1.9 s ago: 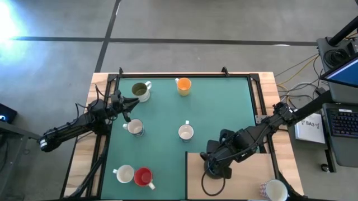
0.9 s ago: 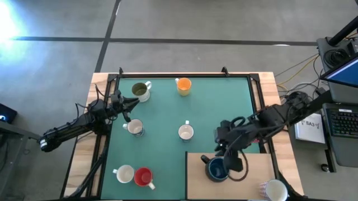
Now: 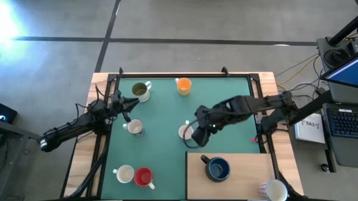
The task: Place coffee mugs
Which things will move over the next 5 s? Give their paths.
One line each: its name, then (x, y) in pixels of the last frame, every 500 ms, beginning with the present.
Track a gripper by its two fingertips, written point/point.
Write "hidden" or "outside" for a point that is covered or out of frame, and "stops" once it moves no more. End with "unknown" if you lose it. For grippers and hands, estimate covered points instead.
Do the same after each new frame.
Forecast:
robot's left gripper: (139, 99)/(139, 100) (139, 99)/(139, 100) (138, 97)/(138, 99) (138, 96)/(138, 97) (158, 103)/(158, 104) (178, 130)/(178, 131) (191, 152)/(190, 154) (196, 162)/(196, 164) (195, 163)/(193, 169) (196, 161)/(193, 167) (199, 158)/(196, 163)
robot's right gripper: (197, 135)/(200, 131) (199, 127)/(201, 123) (201, 125)/(201, 121) (205, 124)/(205, 121) (210, 125)/(210, 122) (220, 140)/(221, 137) (230, 158)/(231, 153) (232, 162)/(233, 156) (227, 165)/(229, 160) stops

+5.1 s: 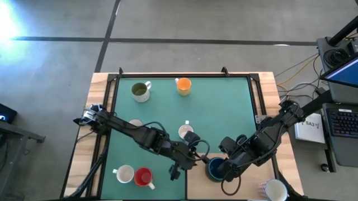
dark mug with blue interior: (216, 169) (216, 170) (221, 173) (228, 176) (233, 178) (233, 178) (233, 178) (234, 178) (234, 181) (236, 187) (239, 189)
robot's left gripper: (200, 158)/(198, 163) (202, 159)/(199, 165) (203, 160)/(200, 165) (204, 159)/(202, 165) (206, 159)/(203, 165) (215, 164)/(212, 169) (222, 164)/(220, 170) (223, 168)/(222, 171) (223, 173)/(222, 176) (226, 178)/(225, 181) (227, 178)/(226, 181)
robot's right gripper: (226, 165)/(229, 161) (226, 165)/(228, 161) (232, 169)/(234, 167) (242, 173)/(244, 170) (247, 176)/(249, 173) (240, 173)/(241, 170) stops

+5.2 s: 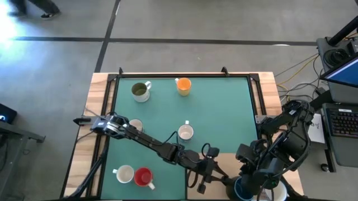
robot's left gripper: (229, 179)/(228, 182) (229, 178)/(228, 181) (228, 178)/(226, 182) (227, 177)/(226, 182) (221, 172)/(219, 178) (204, 168)/(202, 174) (185, 158)/(183, 164) (168, 147)/(169, 153) (161, 148)/(165, 152) (159, 143)/(163, 147) (156, 139)/(160, 143)
robot's right gripper: (240, 174)/(241, 171) (240, 174)/(241, 170) (241, 175)/(241, 171) (243, 181)/(244, 177) (245, 180)/(246, 176) (242, 174)/(243, 171) (234, 148)/(235, 144) (235, 146)/(235, 143) (237, 153)/(237, 150) (245, 174)/(244, 169) (238, 177)/(238, 171)

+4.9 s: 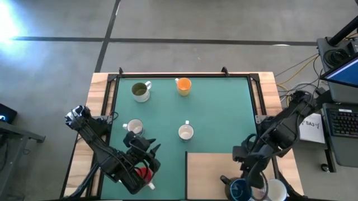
dark mug with blue interior: (238, 189) (238, 189) (238, 189) (238, 189) (238, 189) (239, 189) (242, 189) stops
robot's right gripper: (242, 177)/(241, 171) (226, 179)/(227, 173) (223, 178)/(225, 172) (223, 180)/(225, 174) (224, 183)/(226, 176) (227, 184)/(228, 178) (231, 187)/(232, 181) (234, 190)/(235, 184) (232, 188)/(233, 182) (231, 186)/(231, 180) (231, 184)/(231, 179)

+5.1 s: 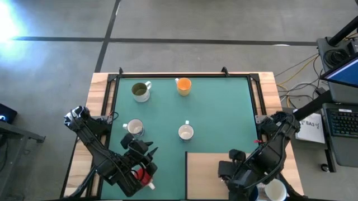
white mug with blue pattern: (186, 132) (186, 132) (186, 132) (186, 132) (186, 132) (186, 132) (186, 132) (186, 132) (186, 132) (198, 133) (213, 136)
robot's left gripper: (154, 143)/(157, 147) (153, 144)/(157, 149) (153, 144)/(157, 149) (153, 144)/(157, 149) (154, 145)/(157, 150) (146, 139)/(150, 143) (131, 118)/(133, 123) (127, 113)/(128, 117) (126, 110)/(128, 114) (126, 110)/(128, 114) (129, 108)/(131, 112)
robot's right gripper: (228, 184)/(228, 179) (226, 195)/(226, 190) (232, 192)/(232, 189) (236, 193)/(236, 190) (220, 179)/(220, 175) (201, 148)/(201, 142) (196, 126)/(198, 121) (188, 127)/(191, 123) (190, 128)/(192, 126) (204, 124)/(204, 124) (216, 130)/(216, 130)

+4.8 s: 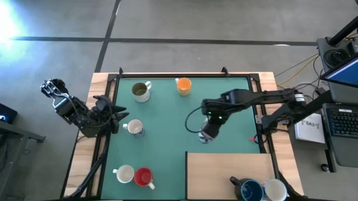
white mug with blue pattern: (206, 133) (225, 140) (236, 151) (246, 160) (253, 162) (259, 164) (263, 166) stops
robot's left gripper: (127, 109)/(129, 113) (132, 111)/(134, 114) (139, 118)/(142, 121) (140, 117)/(143, 119) (140, 115)/(143, 118) (140, 115)/(143, 118) (140, 114)/(143, 117) (140, 114)/(143, 117) (140, 114)/(143, 117) (140, 114)/(143, 117) (137, 110)/(140, 113)
robot's right gripper: (211, 126)/(211, 126) (229, 134)/(229, 134) (240, 148)/(241, 148) (249, 151)/(249, 151) (260, 156)/(260, 156) (266, 157)/(266, 157) (268, 158)/(269, 158) (269, 160)/(270, 158) (270, 162)/(271, 160) (259, 155)/(261, 153) (255, 163)/(257, 163)

